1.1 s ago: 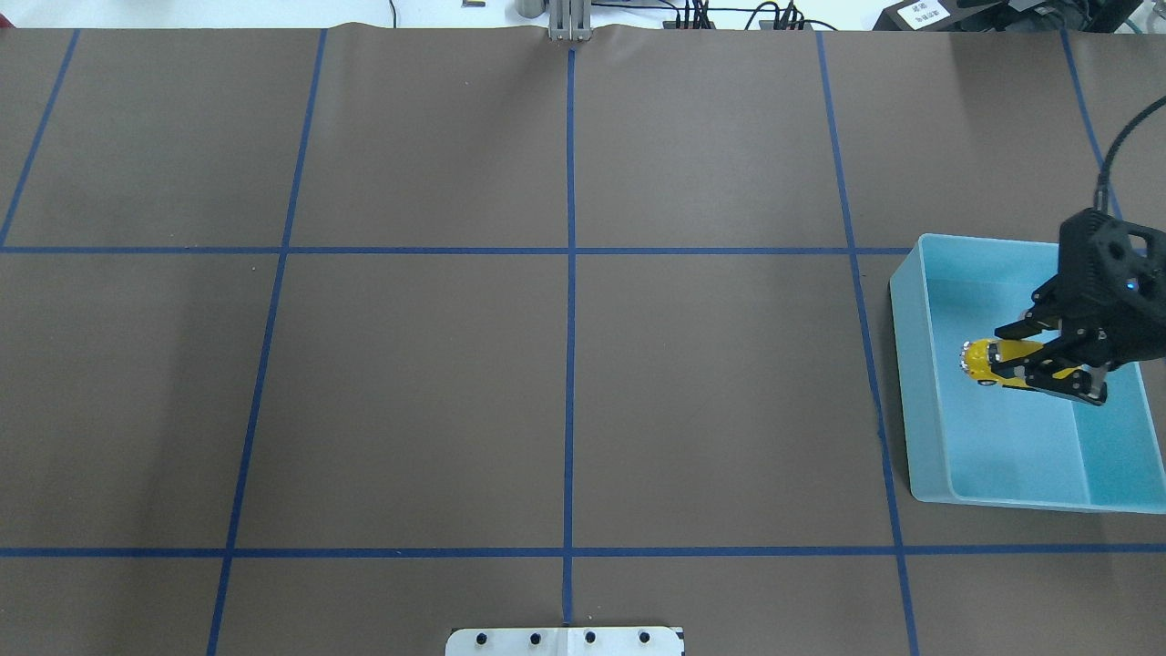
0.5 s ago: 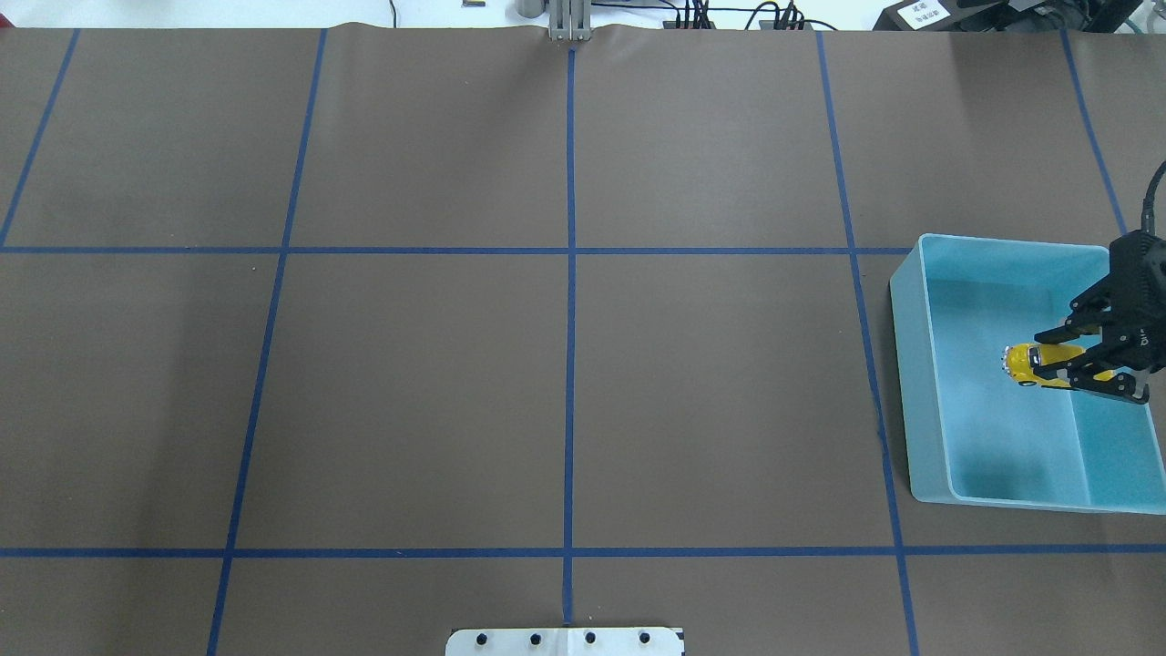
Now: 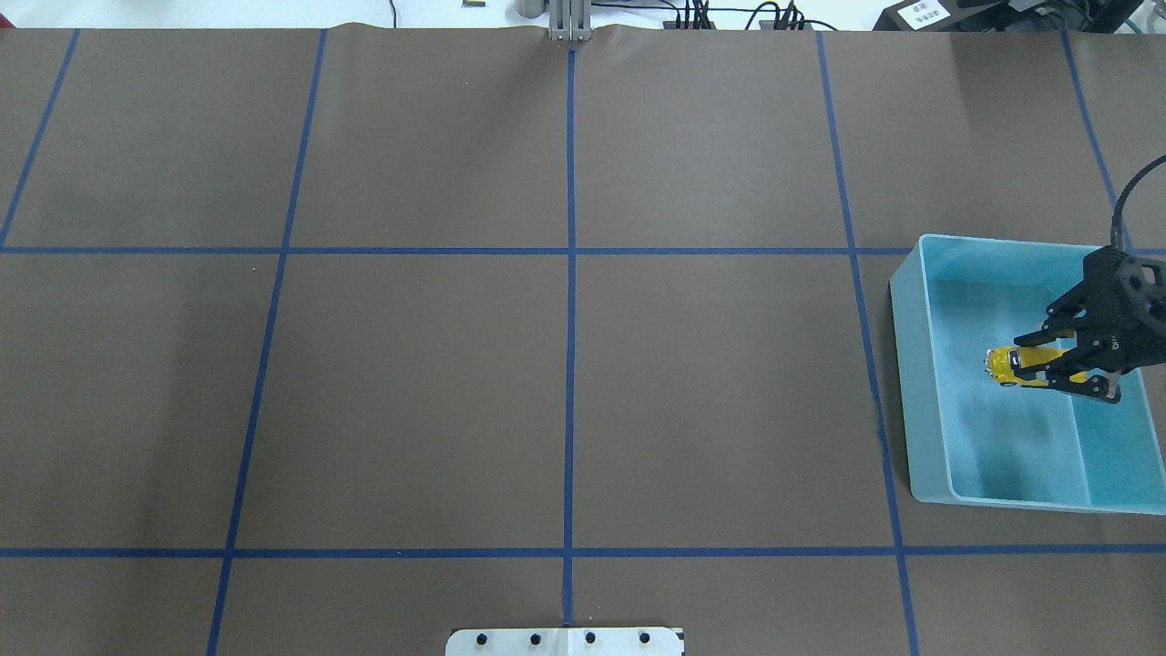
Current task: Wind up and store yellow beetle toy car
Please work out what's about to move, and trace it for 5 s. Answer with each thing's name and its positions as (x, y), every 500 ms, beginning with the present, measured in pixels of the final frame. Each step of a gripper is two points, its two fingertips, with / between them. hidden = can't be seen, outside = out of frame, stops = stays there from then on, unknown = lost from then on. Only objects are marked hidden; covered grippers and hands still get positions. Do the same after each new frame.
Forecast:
yellow toy car: (1031, 368) (1002, 380) (987, 386) stops
robot's right gripper: (1018, 375)/(1017, 347) (988, 388)/(986, 362) (983, 401)/(982, 354) (1005, 387)/(1008, 321) (1074, 313)/(1107, 260) outside outside outside outside outside outside

